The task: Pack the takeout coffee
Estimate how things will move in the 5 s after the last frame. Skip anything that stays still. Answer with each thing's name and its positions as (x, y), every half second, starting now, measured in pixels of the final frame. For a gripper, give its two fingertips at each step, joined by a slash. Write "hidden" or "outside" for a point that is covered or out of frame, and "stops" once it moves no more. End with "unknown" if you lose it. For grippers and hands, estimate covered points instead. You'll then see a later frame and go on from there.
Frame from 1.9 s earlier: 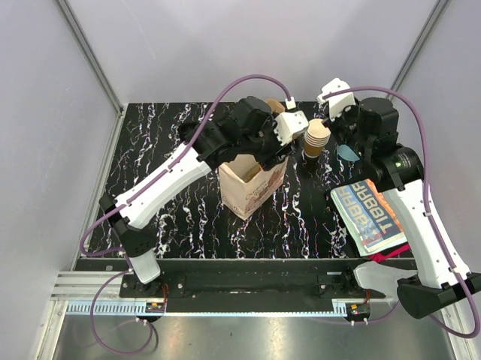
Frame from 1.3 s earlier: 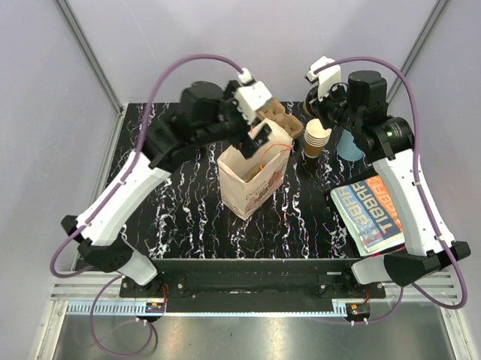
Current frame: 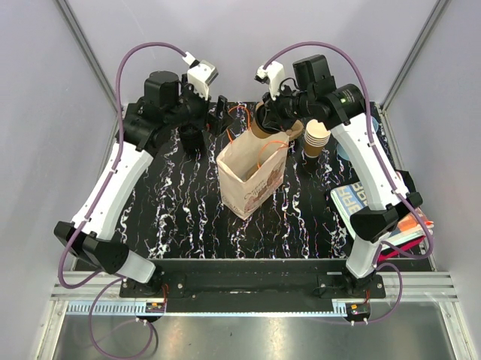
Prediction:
brown coffee cup with black lid: (262, 124) (261, 124) (259, 130) (257, 138) (256, 140) (256, 143) (257, 145) (259, 147) (260, 149) (261, 151) (263, 154)
robot's left gripper: (210, 104)/(233, 119) (214, 107)/(236, 121) (215, 108)/(237, 123) (212, 108)/(235, 122) (215, 110)/(236, 122) (219, 110)/(234, 118) (226, 115)/(230, 117) (230, 117)/(230, 117) (233, 119)/(233, 119) (234, 121)/(234, 121) (229, 117)/(229, 117)
robot's right gripper: (265, 123)/(265, 123) (264, 125)/(264, 125) (262, 132)/(262, 132) (258, 138)/(258, 138) (258, 140)/(258, 140) (257, 141)/(257, 141) (257, 145)/(257, 145) (259, 145)/(259, 145) (259, 146)/(259, 146) (259, 149)/(259, 149) (264, 152)/(264, 152)

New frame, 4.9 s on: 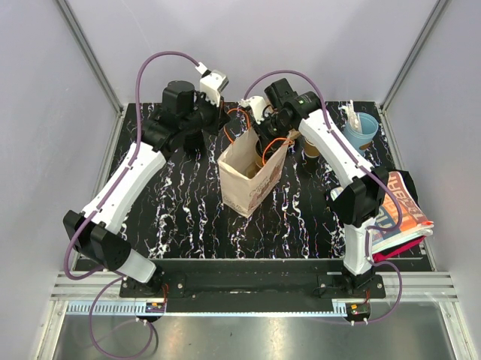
robot's left gripper: (230, 118)/(230, 118) (220, 113)/(220, 113) stops

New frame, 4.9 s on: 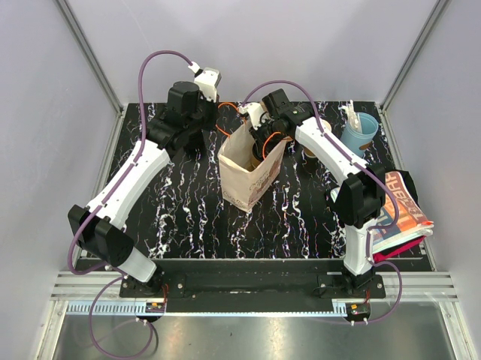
robot's left gripper: (218, 114)/(218, 114) (218, 114)/(218, 114) (218, 114)/(218, 114) (219, 114)/(219, 114) (219, 114)/(219, 114) (215, 113)/(223, 116) (200, 103)/(227, 113) (191, 100)/(219, 115) (183, 118)/(209, 134) stops
robot's right gripper: (261, 154)/(261, 154) (259, 155)/(262, 152) (256, 159)/(265, 150) (256, 156)/(271, 139) (263, 146)/(280, 126) (278, 132)/(299, 110) (338, 97)/(371, 86) (373, 107)/(397, 106) (365, 112)/(382, 115) (357, 109)/(371, 113) (357, 112)/(371, 115)

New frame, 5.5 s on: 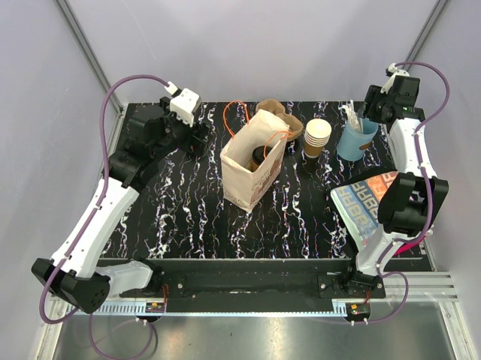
white wrapped straw: (361, 127) (367, 128) hidden hidden hidden (370, 129) (373, 127) (342, 117) (312, 108) (282, 116) (262, 139)
robot's left gripper: (186, 120)/(212, 135) (187, 121)/(213, 136) (189, 122)/(215, 137) (189, 122)/(215, 137) (190, 123)/(215, 138) (190, 124)/(216, 138) (191, 124)/(216, 139) (190, 124)/(215, 138) (184, 125)/(210, 138) (177, 126)/(203, 137) (175, 126)/(201, 136)
robot's right gripper: (361, 112)/(375, 116) (368, 114)/(377, 116) (367, 126)/(376, 127) (368, 134)/(372, 135) (373, 131)/(376, 131) (376, 128)/(376, 128) (386, 117)/(386, 117) (392, 102)/(392, 102) (348, 98)/(348, 98) (280, 118)/(280, 118) (262, 141)/(262, 141)

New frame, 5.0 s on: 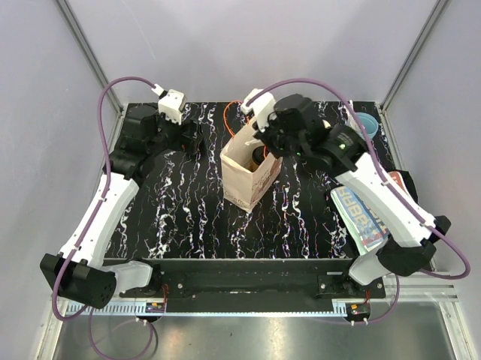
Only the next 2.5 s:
robot's left gripper: (175, 126)/(201, 136) (176, 126)/(202, 136) (176, 126)/(202, 136) (172, 123)/(199, 134) (153, 110)/(184, 121) (90, 87)/(134, 92)
robot's right gripper: (265, 138)/(265, 138) (249, 146)/(249, 146) (244, 153)/(249, 144) (249, 143)/(268, 116) (335, 98)/(374, 87) (367, 97)/(410, 96)

